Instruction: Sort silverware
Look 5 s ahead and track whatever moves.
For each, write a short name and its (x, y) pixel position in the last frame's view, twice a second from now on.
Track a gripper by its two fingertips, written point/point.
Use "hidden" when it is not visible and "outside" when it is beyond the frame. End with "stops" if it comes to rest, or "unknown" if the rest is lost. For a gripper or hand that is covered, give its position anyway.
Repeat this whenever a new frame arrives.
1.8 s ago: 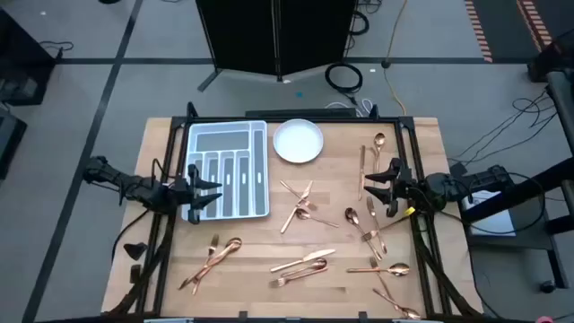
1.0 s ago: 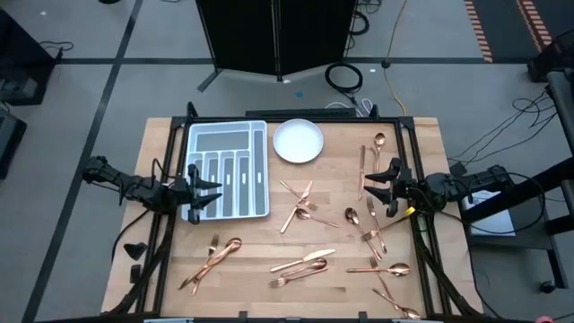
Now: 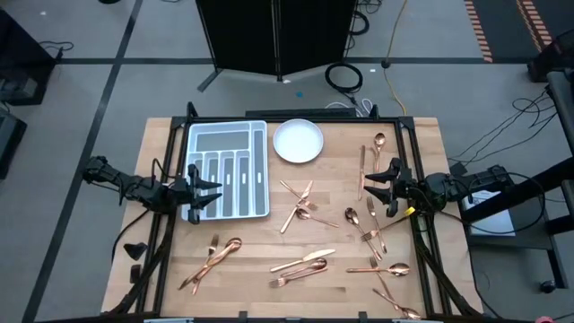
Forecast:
robot's left gripper: (222, 187)/(222, 195) (222, 187)/(222, 195) (222, 187)/(222, 195) (222, 187)/(222, 195) (222, 187)/(222, 195) (222, 186)/(222, 195) (220, 185)/(221, 193) (228, 189)/(228, 198) (236, 216)/(236, 224) (219, 241)/(220, 248) (208, 268)/(209, 276)
robot's right gripper: (364, 187)/(365, 177) (364, 187)/(365, 177) (364, 187)/(365, 177) (364, 187)/(365, 177) (366, 183)/(367, 173) (364, 183)/(365, 174) (349, 183)/(351, 175) (319, 193)/(321, 183) (295, 220)/(296, 210) (300, 244)/(299, 233) (306, 249)/(304, 238)

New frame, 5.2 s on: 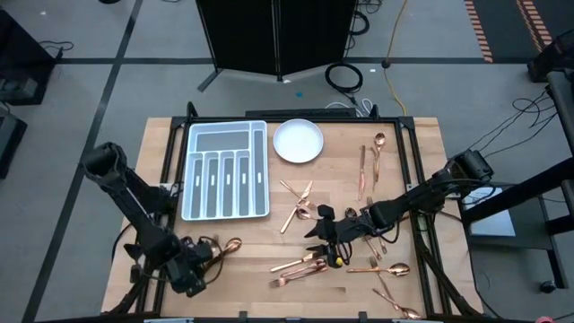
copper table knife: (206, 267) (206, 267) (206, 266) (206, 265) (206, 264) (205, 263) (204, 261) (203, 260) (205, 254) (214, 232) (223, 211)
robot's left gripper: (201, 271)/(203, 278) (200, 267)/(202, 275) (201, 264)/(203, 271) (199, 260)/(201, 268) (200, 257)/(203, 264) (200, 258)/(203, 265) (199, 253)/(204, 264) (198, 253)/(203, 266) (200, 255)/(200, 255) (215, 240)/(216, 241) (226, 213)/(227, 213)

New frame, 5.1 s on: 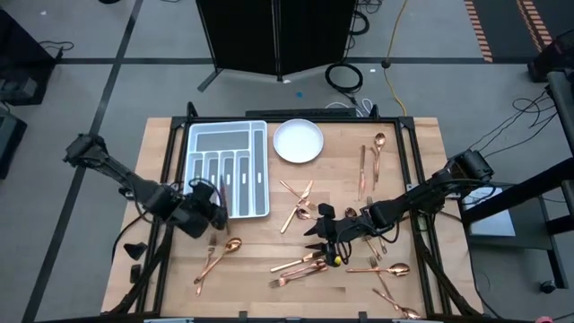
copper table knife: (225, 206) (223, 197) (220, 188) (222, 184) (228, 186) stops
robot's left gripper: (226, 209)/(227, 209) (216, 190)/(216, 190) (203, 184)/(203, 184) (207, 176)/(207, 176) (224, 172)/(224, 172) (229, 185)/(229, 185) (239, 198)/(242, 203) (239, 227)/(240, 234) (265, 220)/(267, 228) (284, 215)/(287, 223) (292, 216)/(295, 223)
robot's right gripper: (305, 246)/(304, 235) (305, 245)/(304, 234) (303, 239)/(303, 228) (302, 235)/(302, 224) (303, 234)/(303, 223) (301, 223)/(301, 213) (298, 223)/(300, 213) (298, 238)/(299, 229) (305, 246)/(306, 236) (303, 233)/(305, 223) (305, 228)/(307, 218)

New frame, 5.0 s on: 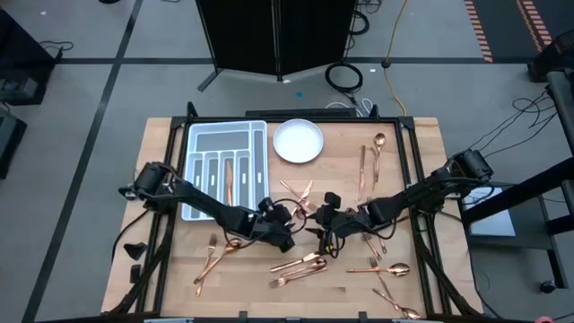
robot's left gripper: (292, 216)/(295, 223) (246, 193)/(251, 200) (219, 178)/(226, 182) (224, 187)/(231, 190) (226, 193)/(233, 195) (230, 192)/(233, 193) (230, 191)/(232, 193) (230, 188)/(232, 190) (229, 189)/(232, 190) (230, 191)/(233, 193) (229, 189)/(237, 192)

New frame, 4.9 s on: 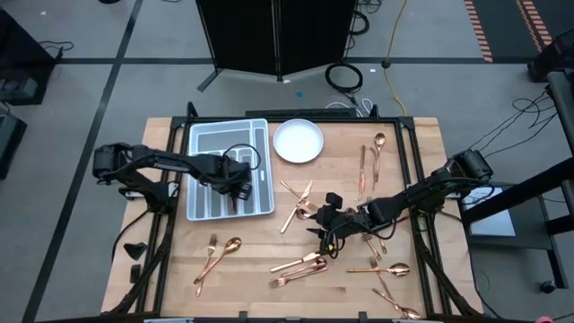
robot's left gripper: (229, 189)/(237, 191) (227, 192)/(233, 195) (226, 192)/(229, 194) (229, 189)/(230, 189) (230, 185)/(230, 186) (229, 189)/(229, 189) (230, 176)/(230, 176) (255, 211)/(255, 211) (277, 206)/(277, 207) (287, 215)/(285, 227) (286, 216)/(284, 229)
robot's right gripper: (307, 228)/(309, 218) (307, 228)/(309, 218) (307, 228)/(309, 218) (307, 228)/(309, 218) (308, 228)/(310, 218) (308, 228)/(310, 218) (308, 228)/(310, 218) (305, 215)/(308, 206) (340, 232)/(344, 223) (347, 261)/(351, 252) (327, 249)/(327, 237)

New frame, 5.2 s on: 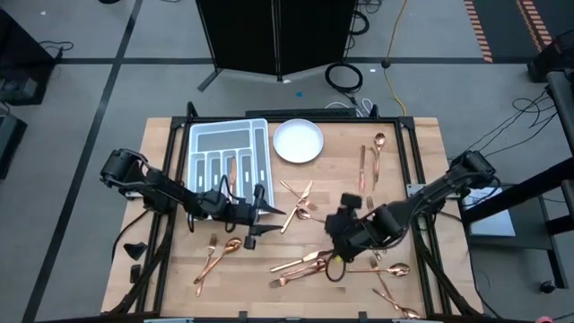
robot's left gripper: (285, 215)/(283, 227) (287, 203)/(287, 216) (291, 212)/(290, 224) stops
robot's right gripper: (329, 228)/(331, 216) (368, 185)/(376, 179) (359, 165)/(368, 164) (355, 168)/(364, 167) (357, 168)/(361, 168) (360, 169)/(360, 168) (355, 161)/(355, 161) stops

